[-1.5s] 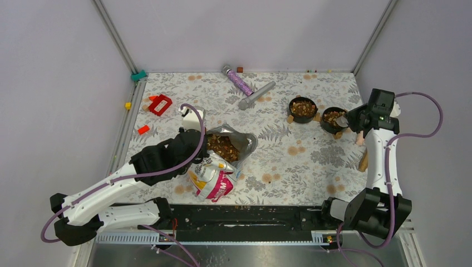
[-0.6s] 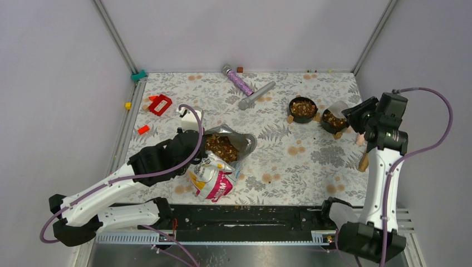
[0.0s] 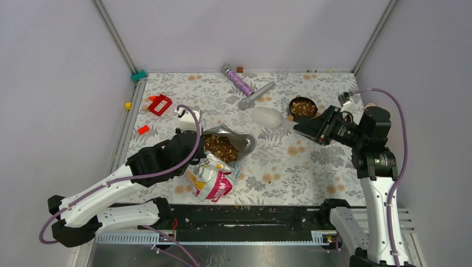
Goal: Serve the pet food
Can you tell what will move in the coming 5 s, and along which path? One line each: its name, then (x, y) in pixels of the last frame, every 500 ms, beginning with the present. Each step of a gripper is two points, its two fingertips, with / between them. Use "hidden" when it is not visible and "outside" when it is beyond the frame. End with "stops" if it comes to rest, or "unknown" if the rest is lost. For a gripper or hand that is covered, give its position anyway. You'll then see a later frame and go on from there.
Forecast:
clear plastic scoop: (274, 119) (261, 131) (248, 142) (236, 147) (225, 146) (223, 145) (228, 146) (229, 146) (231, 148) (229, 148) (232, 145)
robot's right gripper: (295, 126)/(297, 128) (277, 148)/(280, 149) (255, 140)/(260, 140) (235, 148)/(240, 149) (227, 150)/(230, 152) (241, 149)/(242, 151) (249, 153)/(250, 156) (250, 154)/(250, 156) (252, 155)/(253, 157) (248, 155)/(249, 157) (256, 152)/(256, 154)

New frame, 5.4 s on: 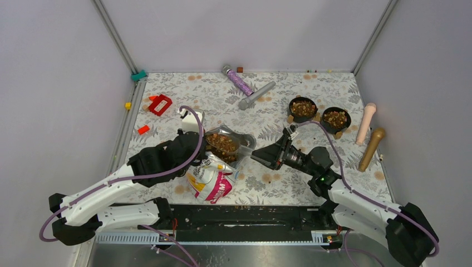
clear plastic scoop: (229, 145) (229, 144) (232, 145) (233, 148) (239, 146) (244, 141) (254, 121) (279, 103) (301, 98) (322, 103) (340, 109)
robot's right gripper: (252, 152)/(251, 154) (252, 151)/(251, 153) (255, 153)/(253, 155) (258, 156)/(257, 158) (262, 156)/(261, 158) (267, 153)/(266, 154) (274, 135)/(273, 136) (291, 120)/(291, 122) (306, 113)/(307, 116) (324, 110)/(324, 113) (341, 118)/(341, 122)

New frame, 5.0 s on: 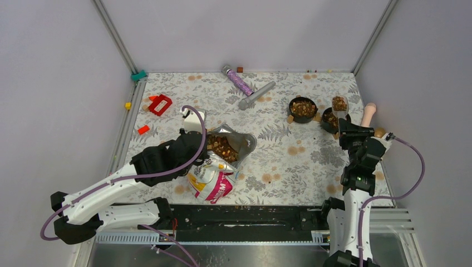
clear plastic scoop: (341, 110) (340, 120) (339, 124) (340, 124) (341, 124) (342, 125) (342, 125) (342, 126) (343, 127) (343, 125) (343, 123)
robot's right gripper: (341, 119)/(341, 123) (340, 126)/(340, 130) (341, 130)/(341, 135) (343, 126)/(344, 131) (345, 126)/(345, 131) (345, 124)/(346, 129) (344, 124)/(345, 129) (344, 125)/(345, 130) (344, 125)/(346, 130) (345, 124)/(346, 129) (344, 120)/(345, 125)

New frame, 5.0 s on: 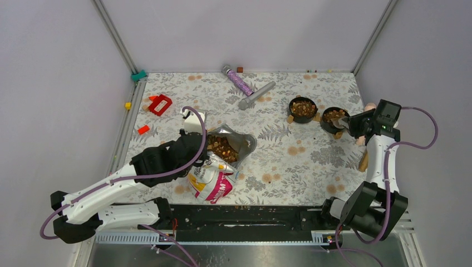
clear plastic scoop: (343, 122) (343, 125) (345, 126) (346, 125) (346, 124) (347, 124) (347, 124) (338, 120) (321, 113) (302, 131) (299, 146)
robot's right gripper: (344, 120)/(345, 125) (344, 122)/(345, 127) (346, 122)/(348, 127) (348, 120)/(350, 125) (348, 121)/(350, 126) (350, 121)/(352, 126) (350, 121)/(352, 126) (348, 121)/(351, 126) (335, 113)/(337, 118) (311, 136)/(312, 140) (307, 150)/(309, 158)

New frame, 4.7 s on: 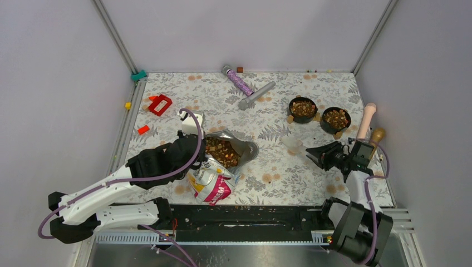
colorful pet food bag: (220, 166) (220, 166) (220, 166) (220, 166) (219, 165) (220, 164) (227, 158) (229, 157) (224, 154) stops
robot's left gripper: (205, 141)/(205, 141) (205, 141)/(205, 141) (205, 141)/(205, 141) (204, 140)/(204, 140) (204, 140)/(205, 140) (204, 140)/(204, 140) (212, 145)/(212, 145) (233, 151)/(234, 151) (215, 142)/(232, 145) (181, 142)/(204, 143) (182, 136)/(207, 137)
robot's right gripper: (307, 149)/(307, 153) (310, 150)/(316, 166) (329, 143)/(341, 160) (276, 148)/(296, 149) (244, 148)/(262, 147) (245, 148)/(245, 148) (226, 136)/(226, 136) (217, 133)/(217, 133) (223, 135)/(232, 124) (243, 130)/(263, 118) (262, 150)/(279, 142)

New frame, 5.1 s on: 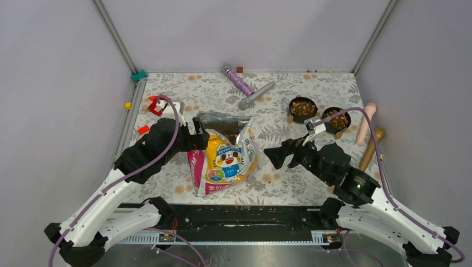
colorful pet food bag: (223, 153) (224, 155) (225, 161) (225, 166) (228, 169) (232, 171) (236, 173) (243, 169) (246, 166) stops
robot's left gripper: (186, 136)/(208, 135) (208, 140)/(216, 141) (206, 153)/(207, 154) (207, 159)/(208, 159) (207, 159)/(207, 159) (204, 157)/(204, 157) (209, 162)/(209, 163) (210, 151)/(218, 166) (214, 149)/(223, 163) (205, 146)/(211, 154) (210, 148)/(216, 157)
robot's right gripper: (264, 149)/(281, 142) (262, 148)/(279, 141) (262, 150)/(280, 140) (255, 155)/(265, 138) (247, 150)/(251, 139) (257, 143)/(257, 143) (270, 145)/(270, 145) (277, 143)/(277, 143) stops

